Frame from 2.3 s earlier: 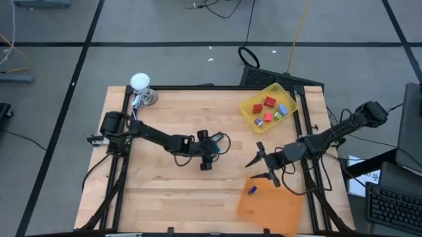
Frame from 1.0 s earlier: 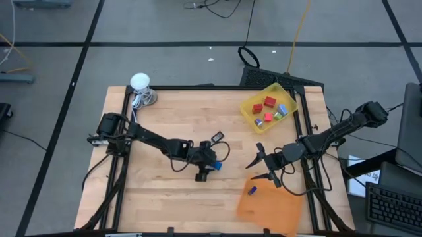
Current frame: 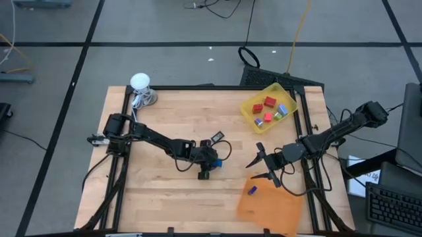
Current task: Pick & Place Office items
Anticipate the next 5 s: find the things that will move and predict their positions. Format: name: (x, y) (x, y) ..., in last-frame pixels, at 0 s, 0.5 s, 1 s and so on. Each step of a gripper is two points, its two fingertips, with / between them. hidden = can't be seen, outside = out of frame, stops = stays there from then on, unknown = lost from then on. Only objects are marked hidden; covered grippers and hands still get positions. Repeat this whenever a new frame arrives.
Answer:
bright blue eraser with label: (216, 163) (224, 155) (226, 161) (225, 161) (226, 160) (248, 180) (255, 189) (255, 190) (252, 187) stops
dark blue eraser: (253, 190) (253, 190) (253, 190) (253, 190) (253, 190) (253, 190) (256, 193) (260, 198) stops
robot's left gripper: (214, 158)/(214, 164) (223, 152)/(224, 158) (226, 159)/(226, 165) (226, 159)/(227, 165) (226, 156)/(226, 164) (225, 142)/(226, 151) (224, 140)/(226, 148) (223, 141)/(225, 148) (223, 141)/(225, 148) (213, 139)/(217, 146) (212, 131)/(219, 141)
robot's right gripper: (251, 177)/(247, 167) (241, 162)/(240, 153) (231, 164)/(231, 153) (229, 164)/(229, 158) (230, 163)/(230, 160) (251, 177)/(249, 175) (255, 183)/(254, 180) (261, 192)/(259, 188) stops

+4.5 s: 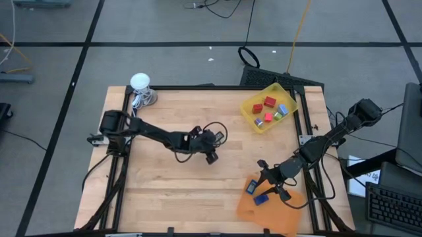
black eraser with label: (218, 137) (218, 137) (218, 138) (219, 140) (220, 143) (224, 153) (229, 164) (228, 166) (226, 169) (228, 172) (259, 201)
robot's left gripper: (213, 139)/(217, 146) (212, 131)/(219, 141) (212, 134)/(220, 143) (214, 138)/(217, 143) (220, 142)/(223, 148) (228, 162)/(229, 168) (228, 162)/(229, 168) (228, 162)/(229, 169) (229, 164)/(229, 166) (222, 151)/(222, 152) (213, 141)/(214, 142)
robot's right gripper: (260, 195)/(256, 188) (260, 195)/(256, 188) (260, 195)/(256, 188) (260, 195)/(256, 188) (258, 192)/(254, 185) (245, 164)/(246, 154) (235, 169)/(235, 157) (232, 168)/(231, 161) (232, 167)/(232, 165) (235, 170)/(235, 168) (265, 194)/(264, 192)

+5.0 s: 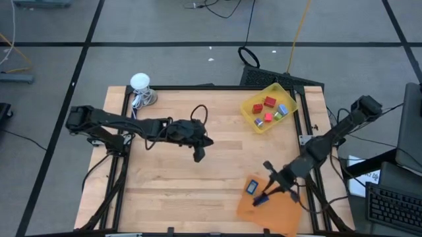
robot's left gripper: (213, 141)/(214, 142) (214, 141)/(215, 142) (215, 140)/(216, 141) (215, 143)/(216, 145) (201, 140)/(202, 142) (171, 131)/(171, 133) (166, 133)/(166, 135) (164, 135)/(164, 137) stops
robot's right gripper: (265, 194)/(264, 192) (262, 194)/(261, 192) (261, 198)/(256, 191) (267, 195)/(262, 187) (276, 186)/(271, 178) (289, 172)/(282, 164) (301, 150)/(295, 141) (295, 157)/(290, 148) (284, 165)/(279, 157) (276, 162)/(273, 154) (268, 156)/(266, 149)

